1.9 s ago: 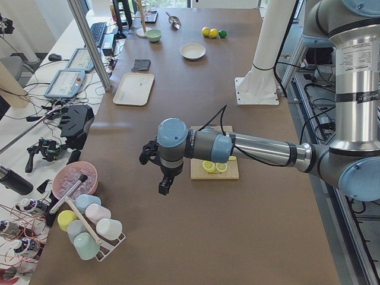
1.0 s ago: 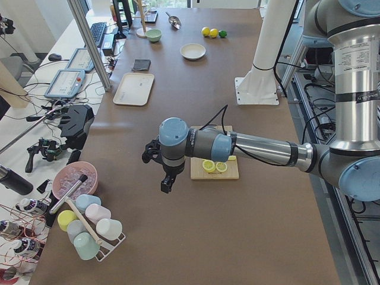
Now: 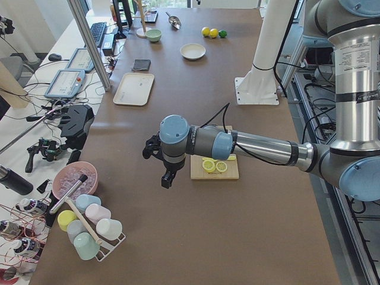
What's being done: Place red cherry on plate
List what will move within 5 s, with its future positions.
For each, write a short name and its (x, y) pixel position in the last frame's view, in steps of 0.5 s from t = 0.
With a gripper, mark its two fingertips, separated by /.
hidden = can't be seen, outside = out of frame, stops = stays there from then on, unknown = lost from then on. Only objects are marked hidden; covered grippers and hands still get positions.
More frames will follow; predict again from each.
cream round plate: (193, 52) (193, 52) (193, 52) (193, 52) (193, 52) (193, 52) (191, 54) (188, 63) (189, 73) (195, 81) (199, 88)
robot's left gripper: (169, 185)/(179, 166) (170, 185)/(180, 166) (170, 184)/(180, 166) (170, 184)/(180, 165) (170, 183)/(180, 165) (170, 183)/(180, 165) (172, 177)/(180, 159) (181, 160)/(187, 143) (192, 146)/(195, 130) (200, 142)/(202, 127) (207, 138)/(208, 125)
robot's right gripper: (199, 7)/(198, 3) (199, 12)/(198, 9) (192, 21)/(192, 19) (188, 35)/(187, 32) (190, 45)/(190, 43) (192, 49)/(192, 48) (192, 49)/(192, 49) (188, 56)/(188, 56) (192, 70)/(192, 70) (200, 80)/(200, 80) (203, 82)/(203, 82)

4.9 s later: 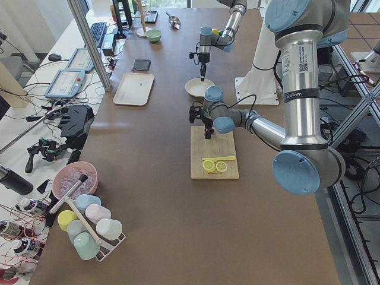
dark red cherry pair: (208, 135) (208, 135) (208, 131) (207, 127) (206, 123) (205, 108) (203, 93) (202, 85) (201, 88) stops
robot's left gripper: (207, 138)/(207, 125) (208, 138)/(208, 126) (207, 137)/(207, 129) (206, 136)/(206, 131) (204, 125)/(204, 123) (199, 97)/(199, 96) (202, 85)/(202, 84) (201, 84)/(200, 83) (198, 92)/(198, 83) (189, 109)/(192, 98) (183, 133)/(189, 120)
robot's right gripper: (203, 82)/(203, 82) (201, 76)/(202, 75) (198, 68)/(200, 67) (194, 55)/(197, 54) (191, 43)/(194, 43) (195, 29)/(195, 29) (199, 23)/(199, 21) (201, 22)/(200, 20) (200, 21)/(200, 19) (200, 20)/(199, 17) (195, 13)/(194, 9)

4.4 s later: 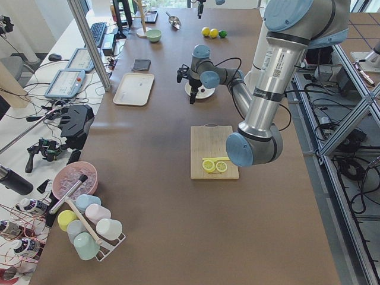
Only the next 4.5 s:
robot's left gripper: (192, 104)/(194, 93) (183, 126)/(189, 113) (177, 164)/(186, 148) (182, 185)/(190, 167) (177, 197)/(186, 178) (178, 199)/(185, 180) stops
robot's right gripper: (200, 21)/(199, 18) (196, 15)/(195, 12) (193, 8)/(192, 5) (193, 7)/(191, 3) (192, 6)/(191, 2) (190, 5)/(189, 2) (187, 5)/(185, 1) (187, 7)/(186, 3) (188, 8)/(186, 4) (186, 10)/(185, 6)

